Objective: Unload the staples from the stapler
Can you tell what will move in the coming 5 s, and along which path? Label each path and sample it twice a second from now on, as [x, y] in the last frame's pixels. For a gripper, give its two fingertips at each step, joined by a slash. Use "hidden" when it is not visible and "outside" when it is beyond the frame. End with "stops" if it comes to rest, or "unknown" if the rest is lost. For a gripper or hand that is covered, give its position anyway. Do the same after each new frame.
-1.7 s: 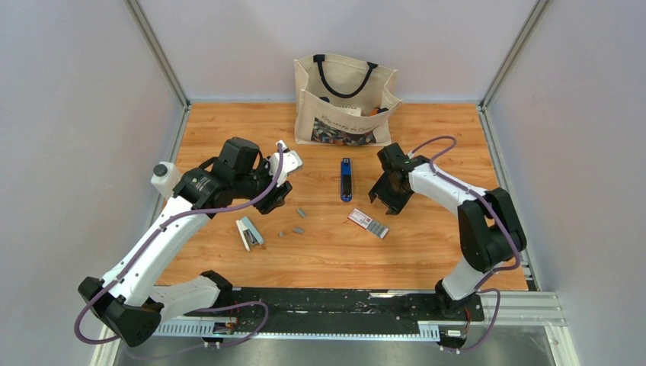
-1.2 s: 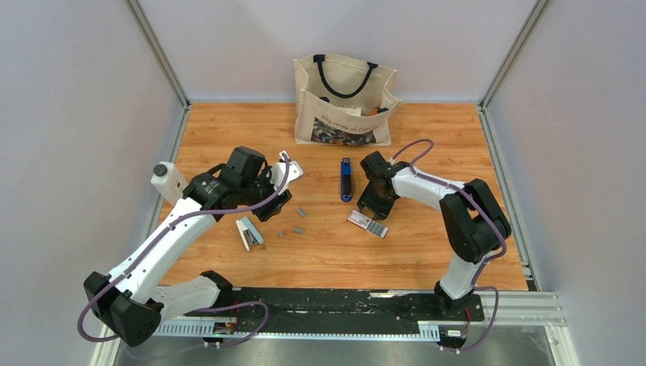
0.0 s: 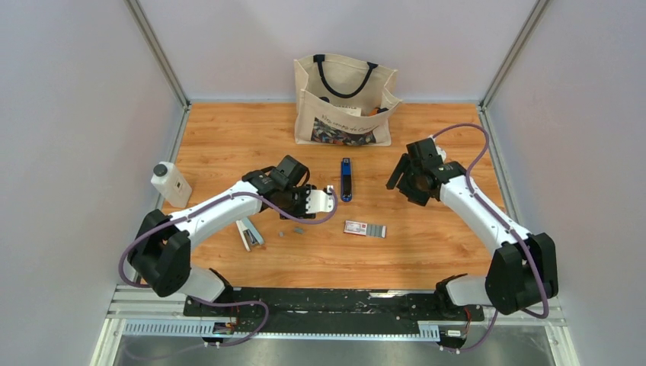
grey staple strip: hidden hidden hidden hidden hidden hidden hidden [332, 155] [334, 158] [323, 158] [262, 141]
robot's left gripper: [299, 203]/[298, 215] [305, 211]/[299, 221] [307, 210]/[301, 219] [307, 210]/[300, 219] [307, 212]/[302, 219] [305, 216]/[303, 219] [311, 211]/[310, 213] [334, 157]/[335, 161] [342, 148]/[341, 148] [335, 156]/[336, 158] [269, 118]/[287, 122]
robot's right gripper: [389, 188]/[408, 198] [384, 197]/[403, 208] [383, 196]/[400, 207] [382, 196]/[398, 207] [382, 196]/[398, 207] [383, 196]/[398, 207] [383, 202]/[399, 213] [379, 182]/[393, 186] [364, 181]/[372, 174] [362, 175]/[372, 171] [366, 185]/[380, 183]

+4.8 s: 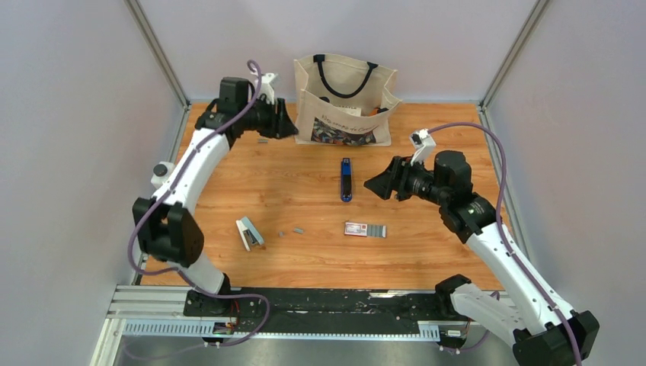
grey staple strip: [262, 141] hidden hidden hidden hidden hidden hidden hidden [272, 172] [272, 172] hidden
robot's left gripper: [289, 129]/[298, 131] [259, 130]/[275, 142] [252, 130]/[263, 147] [260, 134]/[267, 152] [266, 138]/[273, 157] [266, 144]/[270, 157] [269, 154]/[271, 163] [275, 168]/[276, 178] [285, 186]/[286, 194] [288, 169]/[287, 185] [274, 164]/[269, 178]

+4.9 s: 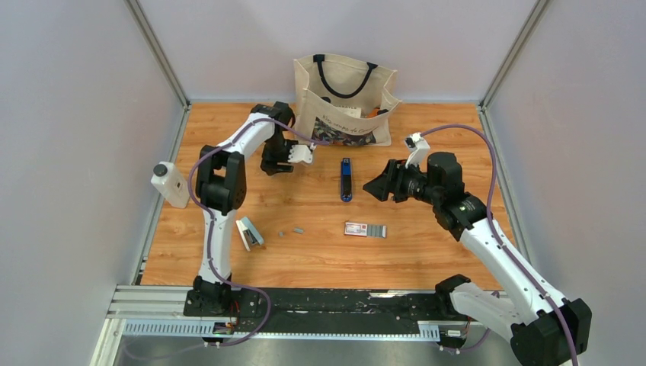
grey staple strip: hidden hidden hidden hidden hidden hidden hidden [317, 165] [344, 141] [346, 157] [347, 158]
robot's left gripper: [275, 161]/[271, 175] [276, 165]/[270, 178] [278, 167]/[272, 177] [278, 168]/[272, 178] [277, 170]/[272, 179] [276, 171]/[274, 174] [286, 167]/[285, 168] [321, 168]/[321, 169] [343, 132]/[342, 132] [347, 148]/[347, 148] [350, 150]/[349, 150]
robot's right gripper: [365, 186]/[377, 184] [364, 186]/[377, 184] [365, 186]/[378, 184] [366, 186]/[379, 184] [367, 186]/[379, 184] [366, 186]/[378, 185] [367, 181]/[379, 180] [368, 172]/[380, 167] [365, 169]/[372, 164] [352, 165]/[358, 161] [348, 160]/[352, 156]

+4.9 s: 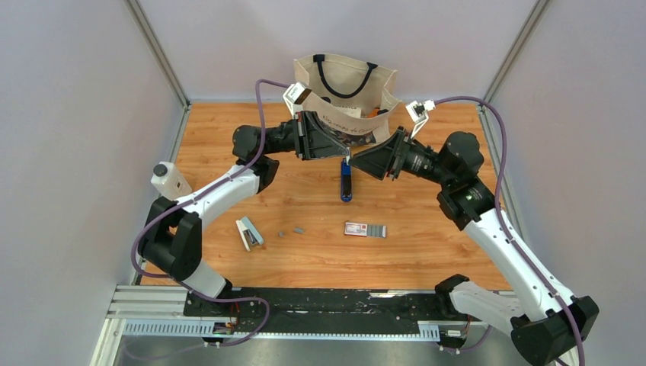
grey staple strip: [347, 158] [349, 158] [360, 159] [367, 186] [379, 205] [384, 224] [382, 235] stops
robot's left gripper: [350, 150]/[349, 150] [351, 151]/[350, 151] [358, 152]/[358, 153] [343, 160]/[351, 168] [356, 193]/[364, 203] [356, 205]/[361, 212] [333, 210]/[338, 217] [317, 211]/[321, 217] stops
robot's right gripper: [349, 160]/[353, 156] [347, 158]/[348, 157] [356, 165]/[357, 165] [367, 192]/[369, 192] [386, 214]/[388, 214] [386, 222]/[388, 223] [378, 231]/[380, 231] [372, 232]/[375, 232] stops

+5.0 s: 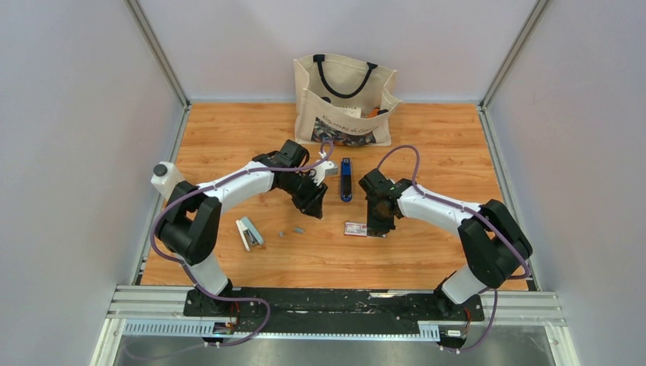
robot's right gripper: [371, 234]/[373, 234] [370, 233]/[373, 233] [369, 232]/[372, 233] [369, 232]/[372, 233] [367, 232]/[373, 232] [373, 230]/[375, 230] [372, 238]/[372, 238] [370, 240]/[370, 240] [369, 238]/[369, 238] [366, 234]/[366, 234] [367, 218]/[367, 218]

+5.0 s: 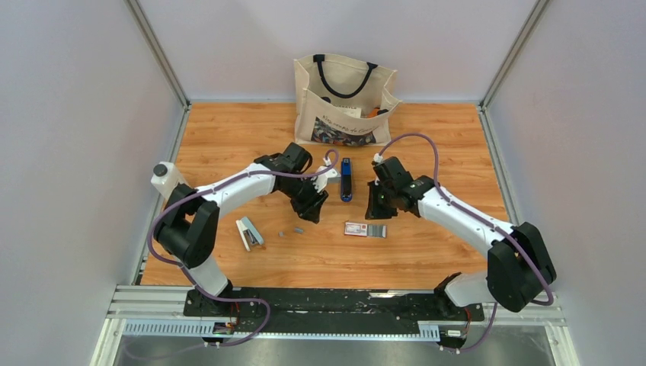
grey staple strip: [299, 231] hidden hidden hidden hidden hidden [335, 159] [338, 150] stops
robot's left gripper: [315, 214]/[319, 222] [304, 219]/[305, 233] [299, 223]/[298, 237] [301, 224]/[300, 238] [301, 231]/[301, 232] [323, 197]/[323, 197] [333, 147]/[333, 147] [340, 140]/[340, 140] stops
robot's right gripper: [366, 218]/[367, 218] [379, 207]/[385, 208] [380, 205]/[385, 206] [380, 205]/[386, 206] [381, 205]/[385, 206] [377, 195]/[384, 196] [358, 168]/[367, 167] [348, 149]/[352, 149] [341, 147]/[343, 148] [337, 148]/[338, 148] [338, 150]/[338, 151]

